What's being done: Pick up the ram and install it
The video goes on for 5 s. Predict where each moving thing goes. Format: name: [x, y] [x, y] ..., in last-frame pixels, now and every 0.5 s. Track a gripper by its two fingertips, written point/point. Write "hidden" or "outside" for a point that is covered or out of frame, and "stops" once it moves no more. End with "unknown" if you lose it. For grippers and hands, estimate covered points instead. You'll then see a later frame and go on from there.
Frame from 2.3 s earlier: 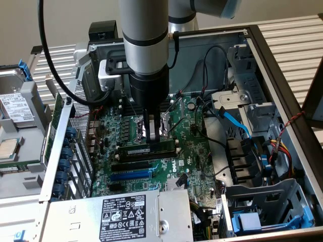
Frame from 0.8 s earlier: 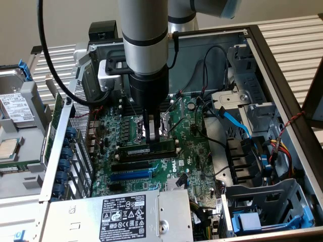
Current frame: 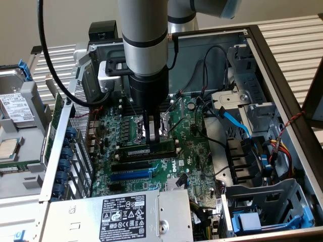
black robot gripper: [154, 151]/[153, 149] [154, 152]/[153, 150] [154, 152]/[153, 150] [154, 152]/[153, 150] [154, 152]/[153, 150] [154, 154]/[153, 150] [154, 154]/[153, 148] [154, 153]/[153, 145] [154, 151]/[153, 142] stops

